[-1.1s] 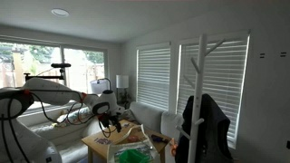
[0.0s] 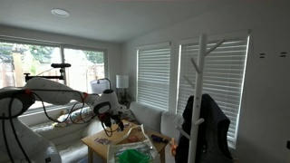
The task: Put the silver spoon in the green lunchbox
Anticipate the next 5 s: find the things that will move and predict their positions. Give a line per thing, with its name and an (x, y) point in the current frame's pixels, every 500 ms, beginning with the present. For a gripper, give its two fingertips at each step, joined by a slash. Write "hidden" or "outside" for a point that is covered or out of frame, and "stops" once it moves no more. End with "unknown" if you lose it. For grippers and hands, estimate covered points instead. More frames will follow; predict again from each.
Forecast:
silver spoon: (147, 148) (147, 148) (147, 148) (147, 148) (147, 148) (147, 148) (147, 148) (149, 142) (142, 142) (139, 146) (135, 152)
gripper: (123, 130)/(118, 124) (137, 134)/(132, 128) (145, 146)/(144, 139) (144, 147)/(145, 139) (139, 146)/(144, 139) (141, 147)/(147, 142) (144, 147)/(147, 145) (147, 143)/(147, 142) (141, 140)/(141, 139) (131, 150)/(131, 149) (129, 152)/(130, 151)

